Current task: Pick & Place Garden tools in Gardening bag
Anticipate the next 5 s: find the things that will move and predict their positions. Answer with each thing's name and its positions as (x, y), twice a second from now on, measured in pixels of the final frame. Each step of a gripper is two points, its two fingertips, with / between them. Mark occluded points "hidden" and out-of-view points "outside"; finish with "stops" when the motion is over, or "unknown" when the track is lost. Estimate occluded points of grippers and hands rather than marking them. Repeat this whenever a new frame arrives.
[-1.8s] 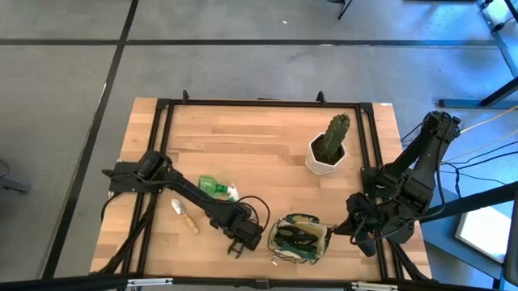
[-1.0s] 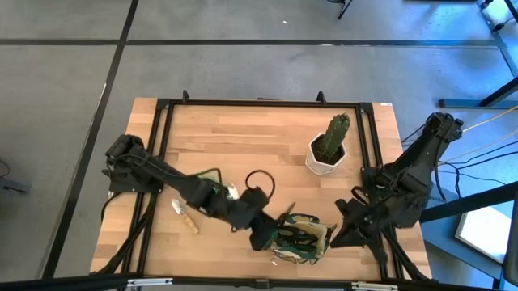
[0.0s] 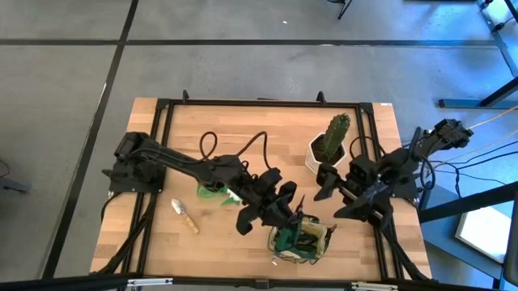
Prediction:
green-handled pruning shears: (295, 226) (297, 217) (298, 214) (299, 213) (299, 211) (299, 212) (305, 218) (319, 230) (322, 251) (313, 259) (308, 255)
robot's left gripper: (299, 228)/(298, 228) (306, 218)/(305, 219) (307, 214)/(306, 215) (307, 214)/(306, 214) (308, 213)/(307, 213) (308, 211)/(307, 212) (306, 215)/(302, 217) (304, 214)/(302, 216) (295, 208)/(295, 209) (285, 226)/(285, 227) (283, 232)/(283, 233)
robot's right gripper: (335, 217)/(315, 201) (325, 221)/(308, 207) (316, 215)/(300, 200) (314, 215)/(300, 203) (310, 213)/(300, 205) (302, 209)/(300, 207) (309, 215)/(308, 214) (317, 218)/(316, 218) (317, 248)/(317, 247) (307, 258)/(307, 257) (305, 249)/(305, 249)

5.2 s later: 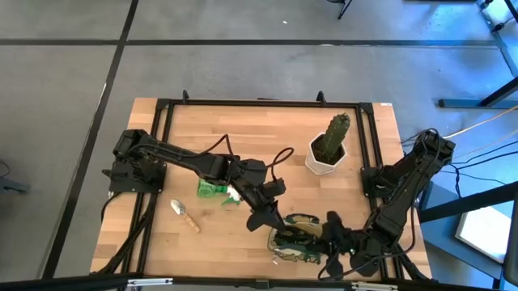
green-handled pruning shears: (307, 252) (304, 246) (305, 241) (306, 238) (306, 241) (305, 242) (304, 238) (298, 244) stops
robot's left gripper: (284, 230)/(284, 231) (287, 228)/(287, 228) (287, 227)/(287, 227) (289, 226)/(289, 226) (288, 227)/(288, 227) (288, 227)/(288, 227) (287, 227)/(287, 227) (285, 227)/(285, 227) (285, 226)/(285, 226) (291, 213)/(291, 213) (288, 204)/(288, 205)
robot's right gripper: (307, 246)/(307, 246) (308, 241)/(308, 241) (307, 232)/(307, 231) (307, 226)/(307, 225) (307, 230)/(307, 229) (305, 238)/(305, 238) (303, 229)/(303, 229) (299, 237)/(299, 237) (302, 244)/(302, 244) stops

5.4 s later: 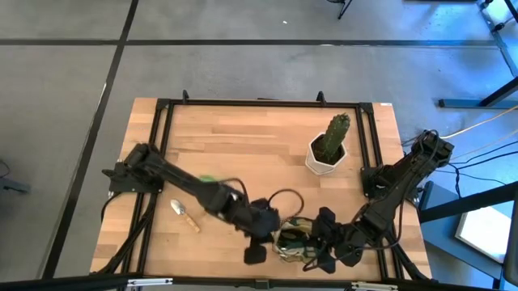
robot's left gripper: (274, 239)/(274, 239) (285, 232)/(287, 236) (280, 225)/(283, 229) (281, 230)/(283, 232) (280, 229)/(281, 231) (277, 228)/(277, 228) (278, 228)/(278, 228) (279, 225)/(279, 225) (280, 215)/(280, 215) (279, 212)/(279, 212) (279, 211)/(279, 211)

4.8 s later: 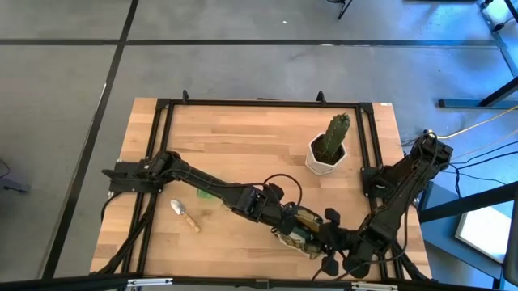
robot's right gripper: (306, 241)/(307, 240) (308, 250)/(309, 240) (301, 243)/(302, 235) (300, 239)/(300, 236) (305, 242)/(305, 241) (305, 236)/(305, 235) (306, 239)/(307, 237) (303, 232)/(303, 230) (300, 232)/(300, 230) (297, 236)/(297, 235) (300, 244)/(302, 232)

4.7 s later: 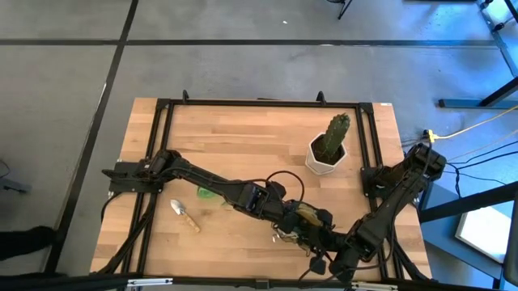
canvas gardening bag: (302, 224) (303, 223) (295, 217) stops
robot's left gripper: (280, 210)/(280, 210) (282, 211)/(282, 211) (277, 199)/(277, 199) (270, 202)/(271, 203) (261, 198)/(270, 207) (253, 191)/(262, 200) (253, 192)/(262, 200) (249, 174)/(256, 183) (244, 166)/(251, 172) (223, 188)/(227, 197) (234, 190)/(242, 195)
robot's right gripper: (298, 239)/(298, 236) (302, 243)/(305, 229) (307, 228)/(310, 213) (306, 227)/(310, 212) (305, 220)/(310, 206) (320, 210)/(323, 198) (330, 233)/(331, 227) (341, 223)/(340, 217) (345, 209)/(343, 205) (339, 213)/(338, 212) (330, 202)/(330, 201)

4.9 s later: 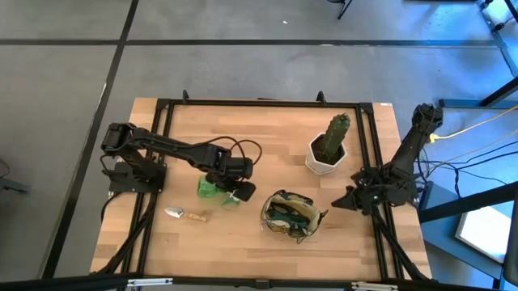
robot's left gripper: (232, 193)/(241, 197) (242, 210)/(246, 215) (255, 238)/(258, 243) (266, 230)/(268, 233) (264, 218)/(265, 219) (268, 206)/(270, 207) (269, 202)/(270, 203) (251, 195)/(253, 197) (248, 210)/(249, 211) (251, 202)/(251, 202) (263, 195)/(263, 195)
robot's right gripper: (332, 205)/(332, 205) (326, 201)/(326, 200) (321, 199)/(322, 198) (315, 206)/(315, 205) (307, 220)/(307, 219) (307, 235)/(307, 234) (308, 237)/(308, 235) (314, 245)/(314, 243) (322, 236)/(321, 235) (336, 230)/(335, 229) (365, 226)/(362, 225)

